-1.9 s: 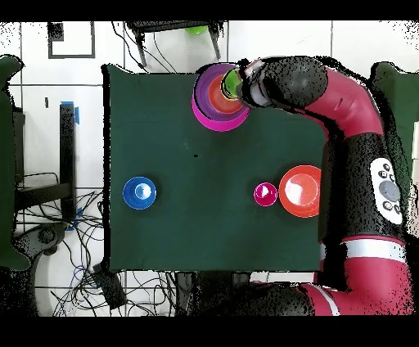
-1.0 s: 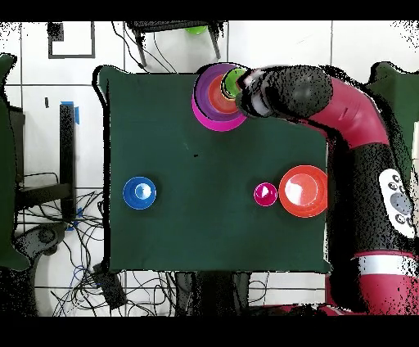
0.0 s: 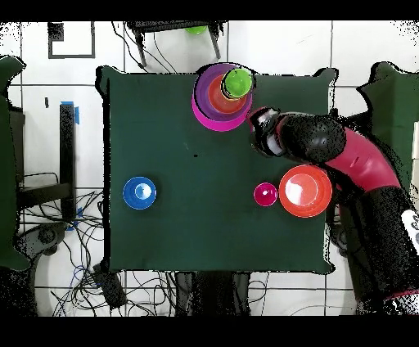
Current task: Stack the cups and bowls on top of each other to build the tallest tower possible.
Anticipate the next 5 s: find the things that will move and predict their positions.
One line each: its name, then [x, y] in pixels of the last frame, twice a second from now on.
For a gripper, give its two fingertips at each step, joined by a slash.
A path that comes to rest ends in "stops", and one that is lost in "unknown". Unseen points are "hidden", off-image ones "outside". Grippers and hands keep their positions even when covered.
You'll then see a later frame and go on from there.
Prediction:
gripper: [254, 118]/[261, 130] [253, 132]/[260, 144] [249, 147]/[256, 158] [252, 157]/[260, 167] [254, 160]/[261, 170] [248, 165]/[255, 174] [246, 168]/[253, 177] [253, 166]/[260, 175] [262, 162]/[269, 171] [267, 163]/[274, 173] [274, 168]/[280, 178]

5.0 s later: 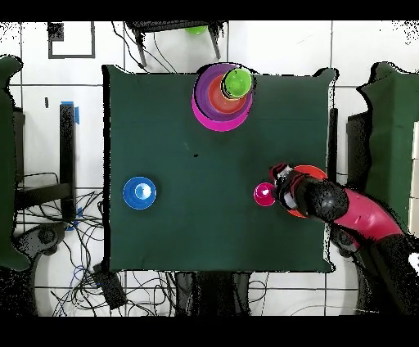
gripper: [275, 170]/[281, 179] [271, 181]/[278, 191] [267, 190]/[274, 200] [267, 190]/[273, 199] [268, 194]/[274, 204] [264, 201]/[270, 211] [253, 204]/[260, 214] [229, 201]/[237, 209] [210, 184]/[220, 191] [204, 174]/[215, 181] [180, 173]/[193, 179]

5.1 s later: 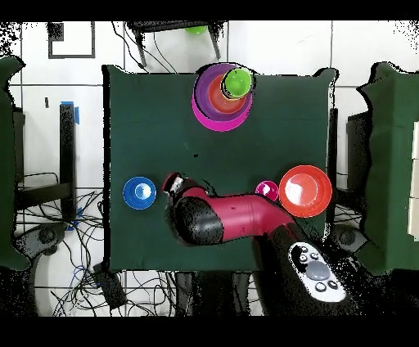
blue cup: [139, 193] [139, 193] [139, 193] [139, 193] [139, 193] [139, 193] [138, 194] [137, 194] [134, 191] [128, 186] [128, 186]
gripper: [181, 173]/[194, 179] [152, 176]/[166, 180] [152, 170]/[166, 174] [167, 169]/[179, 174] [162, 178]/[174, 182] [154, 182]/[166, 186] [157, 187]/[169, 191] [154, 196]/[165, 200] [152, 198]/[163, 202] [154, 195]/[165, 198] [148, 195]/[160, 199]

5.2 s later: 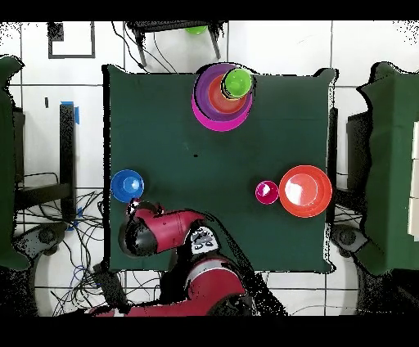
blue cup: [128, 186] [128, 186] [127, 185] [126, 182] [125, 181] [124, 181] [124, 181] [124, 181] [124, 178] [126, 171] [136, 156]
gripper: [142, 199]/[154, 203] [138, 203]/[150, 206] [137, 202]/[148, 205] [131, 199]/[142, 203] [129, 192]/[141, 196] [127, 185]/[140, 189] [130, 180]/[141, 184] [132, 177]/[143, 181] [136, 178]/[142, 181] [138, 176]/[138, 176] [147, 162]/[147, 162]

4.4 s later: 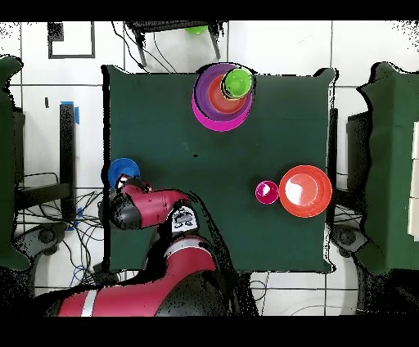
blue cup: [124, 174] [134, 159] [149, 142] [184, 118] [192, 99] [185, 74] [196, 53] [214, 49] [228, 58] [233, 66] [235, 69]
gripper: [138, 177]/[138, 177] [141, 170]/[141, 170] [165, 147]/[165, 147] [203, 126]/[203, 126] [213, 110]/[213, 110] [206, 83]/[206, 83] [216, 59]/[216, 59] [234, 56]/[234, 56] [245, 68]/[245, 68] [249, 76]/[249, 76] [251, 78]/[251, 78]

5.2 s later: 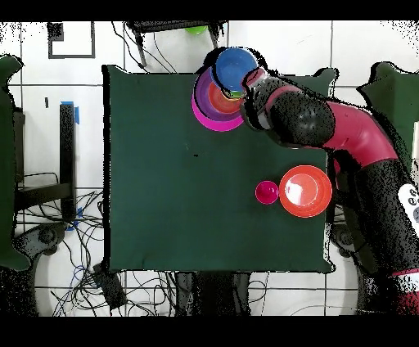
blue cup: [236, 70] [237, 74] [238, 73] [243, 67] [246, 63] stops
gripper: [251, 78]/[251, 78] [253, 82]/[253, 82] [254, 81]/[254, 81] [259, 73]/[259, 73] [262, 70]/[262, 70] stops

